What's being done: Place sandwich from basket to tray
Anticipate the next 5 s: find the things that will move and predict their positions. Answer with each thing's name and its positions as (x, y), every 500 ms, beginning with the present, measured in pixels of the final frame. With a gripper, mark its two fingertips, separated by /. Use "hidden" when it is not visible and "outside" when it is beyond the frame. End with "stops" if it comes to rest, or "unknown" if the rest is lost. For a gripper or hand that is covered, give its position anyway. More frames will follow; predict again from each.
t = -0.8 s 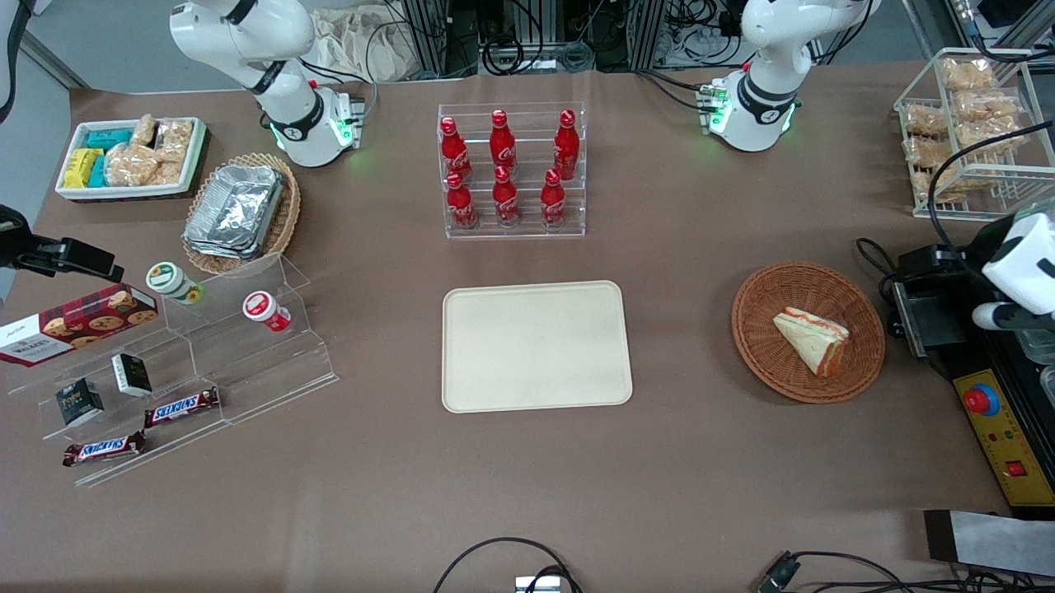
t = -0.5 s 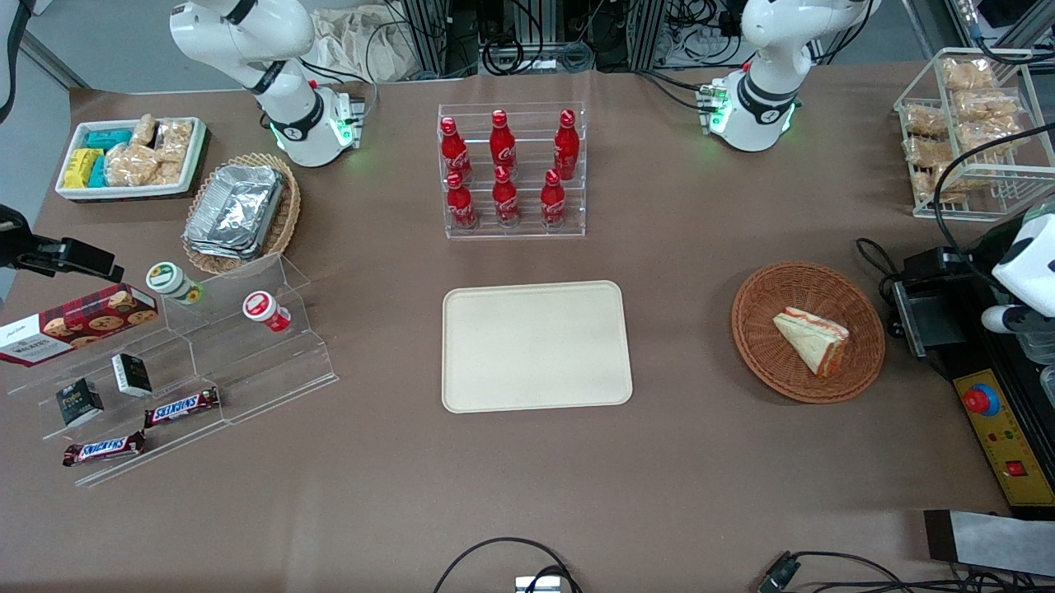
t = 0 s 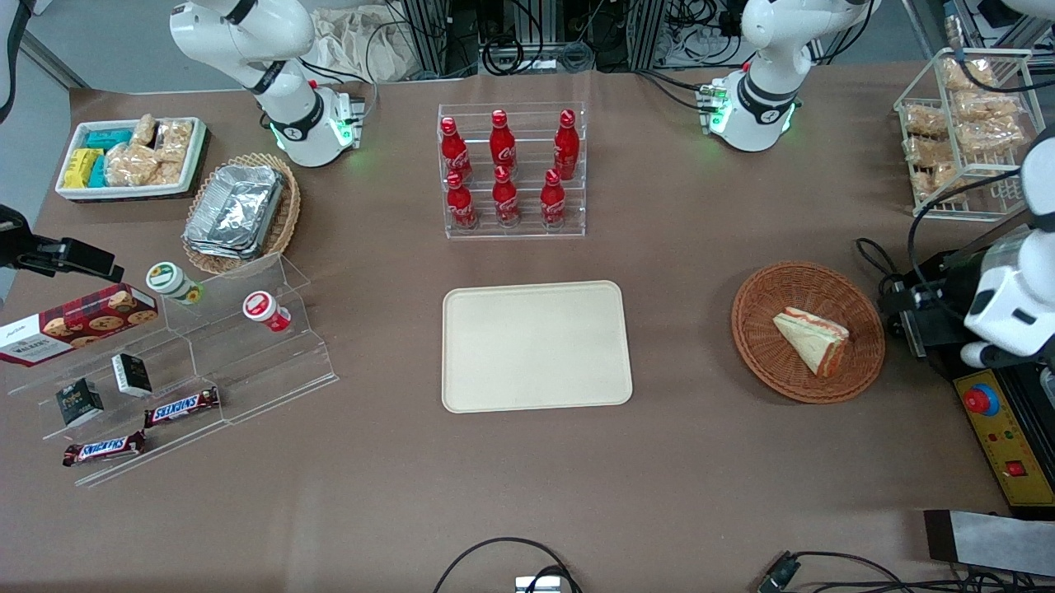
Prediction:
wrapped triangular sandwich: (813, 339) (813, 339) (813, 340) (822, 345) (780, 341) (673, 317) (607, 308) (606, 315) stops
gripper: (883, 306)/(940, 293) (834, 349)/(872, 324) (815, 347)/(846, 325) (831, 350)/(843, 342) (813, 343)/(823, 339) (668, 326)/(678, 325) (609, 317)/(618, 317) (594, 327)/(625, 325) (634, 346)/(683, 338) (730, 296)/(785, 285) (803, 283)/(858, 271)

